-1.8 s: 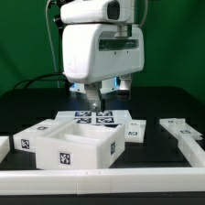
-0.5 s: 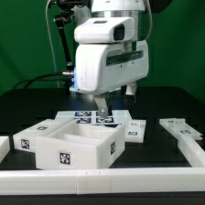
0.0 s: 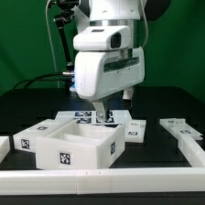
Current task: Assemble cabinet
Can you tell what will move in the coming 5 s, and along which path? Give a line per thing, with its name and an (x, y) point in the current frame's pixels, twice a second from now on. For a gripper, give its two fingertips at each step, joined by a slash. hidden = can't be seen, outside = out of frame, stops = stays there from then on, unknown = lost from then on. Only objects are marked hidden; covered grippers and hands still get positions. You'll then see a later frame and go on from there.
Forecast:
white cabinet body: (81, 146) (81, 146) (81, 146) (81, 146) (81, 146) (81, 145) (87, 147) (96, 150) (107, 152) (123, 153) (142, 153)
gripper: (105, 119)/(124, 109) (103, 128)/(120, 117) (102, 135)/(119, 123) (103, 138)/(118, 128) (109, 134)/(113, 131) (111, 133)/(112, 132) (112, 131)/(112, 131) (115, 132)/(116, 132) (122, 136)/(122, 136) (138, 137)/(138, 136) (150, 136)/(149, 136)

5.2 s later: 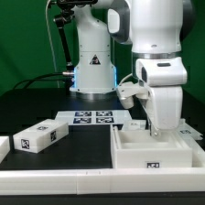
white cabinet body: (150, 153) (163, 152) stops
gripper: (156, 136)/(156, 136) (166, 136)/(166, 135) (163, 132)/(159, 124) (163, 114)/(158, 102) (164, 115)/(159, 103) (182, 119)/(170, 106) (180, 126)/(166, 112) (186, 128)/(171, 114) (184, 131)/(171, 118) (178, 127)/(174, 123) (178, 126)/(176, 125)

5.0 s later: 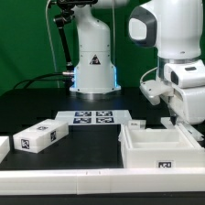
white cabinet door: (182, 129) (170, 119) (158, 110) (157, 113) (158, 115) (159, 116) (160, 117) (161, 120) (163, 124) (166, 128) (170, 135)
gripper: (178, 126)/(176, 125) (170, 111)/(169, 109) (153, 106)/(152, 104) (153, 108)/(152, 107) (153, 111)/(152, 109) (153, 110)/(153, 109) (155, 112)/(154, 111) (157, 117)/(156, 116) (158, 119)/(157, 118) (160, 125)/(159, 123) (166, 135)/(165, 134)

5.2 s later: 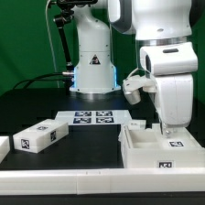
white cabinet door: (133, 131) (133, 131) (133, 131) (133, 131) (133, 131) (133, 131) (133, 131) (133, 131) (133, 131) (137, 123) (140, 115)
gripper: (167, 135)/(166, 134) (167, 134)/(164, 128) (158, 117)/(153, 104) (152, 112)/(150, 100) (147, 113)/(147, 102) (140, 120)/(141, 109) (134, 128)/(137, 116) (131, 131)/(135, 119) (133, 127)/(134, 126) (134, 126)/(134, 125) (141, 111)/(141, 110)

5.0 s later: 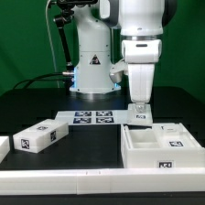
white cabinet door: (140, 115) (138, 115) (136, 115) (137, 116) (137, 117) (137, 119) (139, 123) (141, 128) (141, 129) (143, 134) (146, 138)
gripper: (141, 111)/(141, 110) (139, 109)/(139, 108) (136, 110)/(136, 109) (137, 110)/(136, 109) (136, 112)/(136, 111) (136, 113)/(136, 112) (137, 116)/(137, 115) (139, 122)/(139, 121) (139, 123)/(138, 122) (141, 130)/(141, 129) (144, 134)/(143, 133)

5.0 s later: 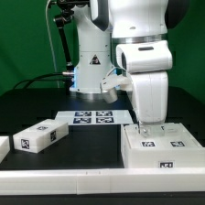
gripper: (144, 134)/(143, 133) (143, 130)/(139, 123) (135, 115)/(137, 104) (145, 118)/(151, 108) (144, 118)/(151, 108) (139, 116)/(157, 108) (134, 115)/(166, 108) (134, 114)/(170, 109) (128, 117)/(165, 115) (127, 118)/(164, 116) (128, 131)/(166, 129)

